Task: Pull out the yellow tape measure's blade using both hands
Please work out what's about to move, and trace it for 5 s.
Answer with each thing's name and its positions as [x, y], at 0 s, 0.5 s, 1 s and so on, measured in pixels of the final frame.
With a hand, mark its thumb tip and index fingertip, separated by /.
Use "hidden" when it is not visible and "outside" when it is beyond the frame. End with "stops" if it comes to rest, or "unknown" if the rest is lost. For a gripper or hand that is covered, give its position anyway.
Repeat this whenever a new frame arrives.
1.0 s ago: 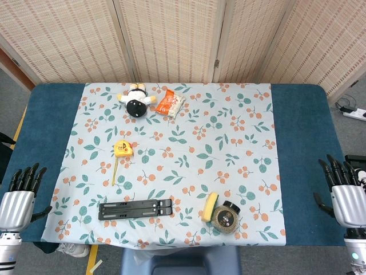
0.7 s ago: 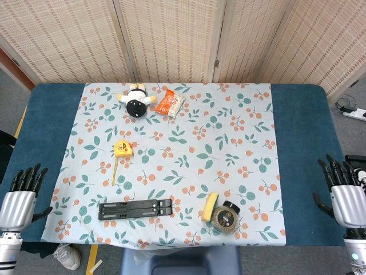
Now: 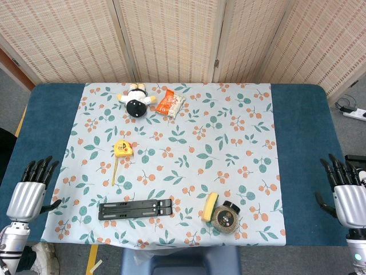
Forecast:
yellow tape measure: [123, 149] [123, 149] [123, 149] [123, 149] [123, 149] [122, 148] [126, 148] [146, 148] [166, 146] [179, 147] [181, 146]
left hand: [61, 201]/[58, 162] [101, 174]/[105, 136] [129, 170]/[136, 135] [128, 165]/[134, 132] [124, 161]/[131, 133] [122, 158]/[126, 134] [127, 158]/[130, 137] [147, 157]/[149, 137] [167, 157]/[169, 135] [180, 157]/[181, 135] [182, 156]/[184, 135]
right hand: [316, 192]/[321, 159] [315, 191]/[319, 157] [316, 191]/[321, 158] [318, 192]/[323, 159] [318, 193]/[323, 159] [317, 193]/[322, 159] [309, 191]/[313, 157] [274, 181]/[274, 147] [227, 171]/[224, 137] [202, 159]/[200, 127] [192, 156]/[191, 123]

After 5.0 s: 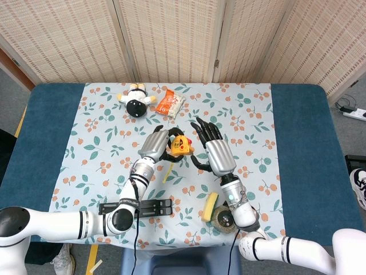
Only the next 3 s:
yellow tape measure: [181, 146] [181, 145] [178, 144] [177, 142] [175, 140] [170, 138] [157, 139]
left hand: [182, 156]/[184, 135] [182, 155]/[184, 133] [181, 155]/[181, 133] [179, 153]/[179, 132] [177, 151]/[176, 130] [172, 148]/[172, 127] [160, 150]/[160, 129]
right hand: [192, 156]/[191, 123] [189, 154]/[188, 121] [189, 149]/[191, 117] [194, 143]/[195, 118] [194, 144]/[191, 134] [194, 144]/[193, 139] [213, 143]/[212, 139]

